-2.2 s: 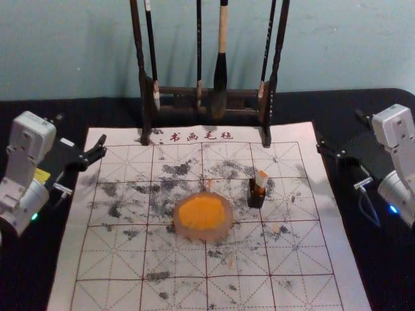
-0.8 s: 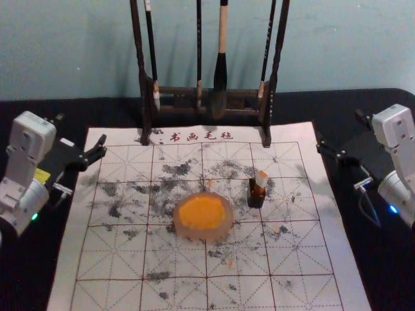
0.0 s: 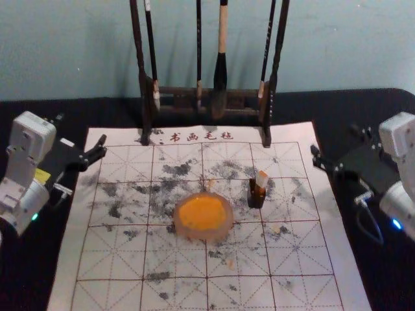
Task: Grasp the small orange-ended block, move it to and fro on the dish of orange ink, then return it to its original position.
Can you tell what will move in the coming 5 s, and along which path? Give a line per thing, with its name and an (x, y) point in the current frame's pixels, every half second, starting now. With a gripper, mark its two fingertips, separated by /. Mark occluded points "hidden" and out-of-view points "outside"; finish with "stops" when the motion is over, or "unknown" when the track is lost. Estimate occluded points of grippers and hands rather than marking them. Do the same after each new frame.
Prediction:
orange ink stick: (259, 185) (259, 185) (259, 185) (259, 185) (259, 185) (259, 185) (260, 185) (264, 176) (260, 155) (229, 161) (210, 179)
robot's right gripper: (313, 146)/(351, 126) (286, 192)/(318, 169) (257, 192)/(287, 168) (248, 187)/(278, 164) (250, 186)/(277, 165) (257, 180)/(270, 170) (263, 177)/(267, 174) (265, 172)/(269, 169) (273, 138)/(278, 136) (228, 146)/(232, 142) (207, 175)/(211, 171)

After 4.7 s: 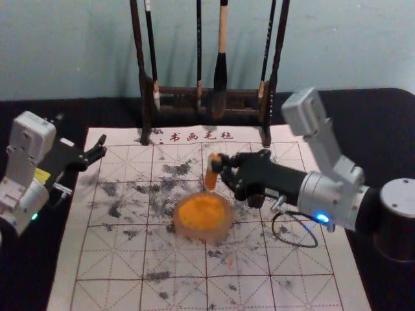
orange ink stick: (212, 172) (208, 183) (205, 195) (207, 195) (212, 195) (214, 200) (206, 204) (199, 200) (203, 198) (210, 197) (217, 196)
robot's right gripper: (215, 160)/(218, 156) (206, 179)/(209, 175) (205, 183)/(208, 179) (207, 182)/(210, 179) (213, 182)/(216, 178) (216, 189)/(219, 185) (206, 195)/(209, 191) (198, 189)/(201, 185) (200, 179)/(203, 175) (210, 180)/(214, 176) (217, 186)/(221, 182)

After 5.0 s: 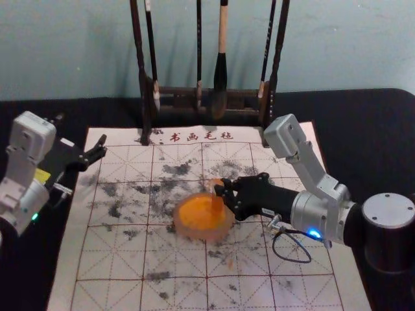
orange ink stick: (217, 196) (209, 199) (201, 202) (197, 202) (200, 196) (204, 192) (209, 195) (209, 199) (200, 204) (194, 201) (196, 194)
robot's right gripper: (217, 186)/(221, 182) (210, 194)/(213, 190) (200, 196)/(203, 192) (194, 192)/(198, 188) (197, 184)/(200, 180) (206, 180)/(209, 176) (210, 182)/(214, 179) (210, 189)/(213, 186) (200, 192)/(204, 188) (194, 189)/(198, 186) (196, 181)/(200, 178)

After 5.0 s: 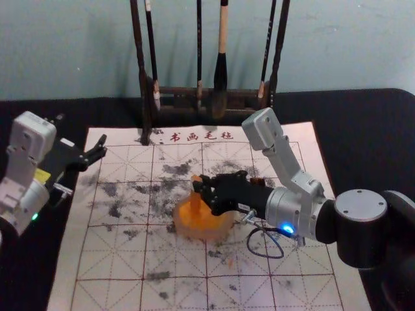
orange ink stick: (196, 194) (199, 190) (206, 181) (240, 142) (268, 154) (268, 171) (267, 178) (266, 180) (264, 180) (264, 182) (263, 183)
robot's right gripper: (196, 181)/(200, 178) (200, 179)/(204, 175) (205, 171)/(209, 168) (243, 131)/(248, 128) (273, 144)/(277, 142) (273, 161)/(278, 158) (271, 168)/(276, 165) (269, 171)/(274, 169) (268, 170)/(272, 167) (267, 172)/(272, 169) (267, 174)/(272, 172)

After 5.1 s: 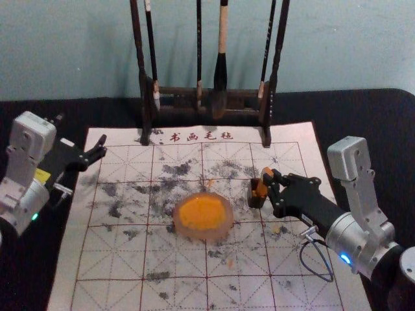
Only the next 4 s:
orange ink stick: (263, 183) (263, 183) (262, 183) (258, 185) (253, 188) stops
robot's right gripper: (267, 174)/(272, 171) (266, 174)/(271, 172) (266, 174)/(272, 171) (256, 177)/(278, 166) (250, 182)/(285, 162) (266, 152)/(305, 133) (300, 163)/(338, 144) (297, 170)/(334, 151) (297, 169)/(334, 150)

